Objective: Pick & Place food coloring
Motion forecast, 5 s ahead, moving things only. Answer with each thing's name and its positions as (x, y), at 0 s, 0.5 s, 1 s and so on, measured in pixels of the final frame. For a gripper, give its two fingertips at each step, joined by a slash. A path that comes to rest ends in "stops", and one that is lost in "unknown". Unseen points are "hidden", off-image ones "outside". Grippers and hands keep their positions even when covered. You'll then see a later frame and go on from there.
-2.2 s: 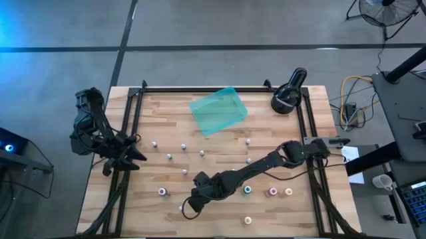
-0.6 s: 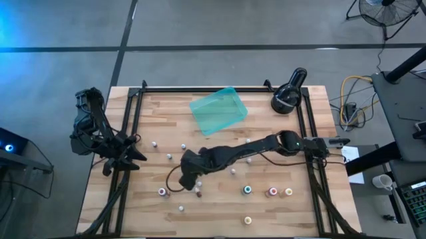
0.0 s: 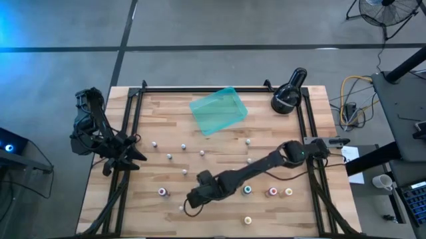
robot's right gripper: (199, 196)/(204, 193) (196, 195)/(201, 192) (198, 195)/(203, 191) (197, 197)/(200, 192) (197, 196)/(201, 192) (204, 198)/(207, 196) (210, 201)/(212, 199) (212, 209)/(215, 203) (207, 203)/(211, 194) (204, 205)/(208, 196) (207, 206)/(211, 199)

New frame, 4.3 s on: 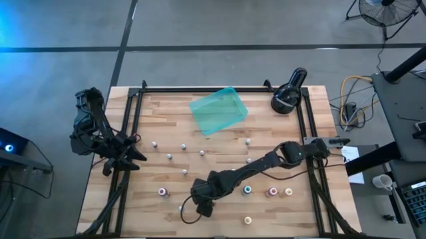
blue food coloring bottle: hidden hidden hidden (199, 184) hidden hidden hidden hidden hidden (198, 171) (204, 163)
robot's right gripper: (203, 202)/(206, 193) (208, 209)/(211, 200) (207, 205)/(211, 199) (210, 202)/(213, 199) (212, 204)/(214, 203) (211, 203)/(214, 202) (210, 203)/(215, 202) (212, 205)/(215, 204) (209, 203)/(211, 202) (211, 181)/(212, 181) (211, 179)/(212, 179)

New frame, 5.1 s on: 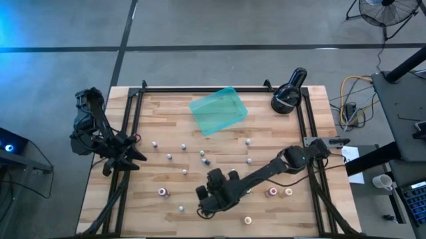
robot's right gripper: (211, 178)/(213, 177) (209, 173)/(212, 172) (210, 180)/(214, 177) (206, 175)/(211, 171) (207, 166)/(207, 158) (217, 162)/(213, 158) (209, 159)/(206, 155) (213, 161)/(210, 157) (208, 159)/(207, 156) (211, 165)/(210, 161) (213, 162)/(212, 156)

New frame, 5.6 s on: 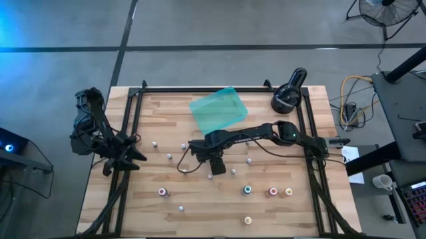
robot's right gripper: (214, 162)/(213, 157) (214, 161)/(214, 158) (208, 153)/(208, 151) (214, 142)/(216, 141) (217, 136)/(219, 136) (215, 141)/(218, 141) stops

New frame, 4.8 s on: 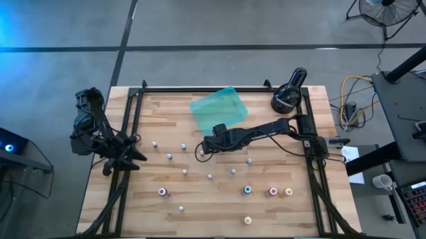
robot's right gripper: (216, 141)/(218, 141) (216, 142)/(219, 141) (216, 143)/(220, 141) (215, 144)/(220, 143) (214, 139)/(218, 137) (218, 141)/(222, 139) (220, 139)/(223, 136) (216, 142)/(218, 140) (220, 151)/(223, 149) stops

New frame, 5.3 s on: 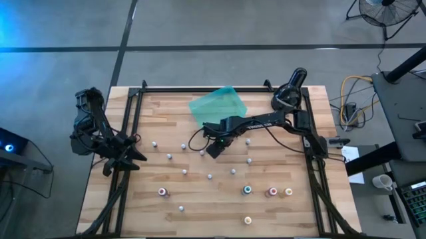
robot's right gripper: (219, 148)/(221, 146) (222, 150)/(222, 150) (241, 164)/(243, 163) (251, 156)/(253, 156) (267, 166)/(268, 165) (273, 171)/(275, 170) (273, 172)/(275, 171) stops

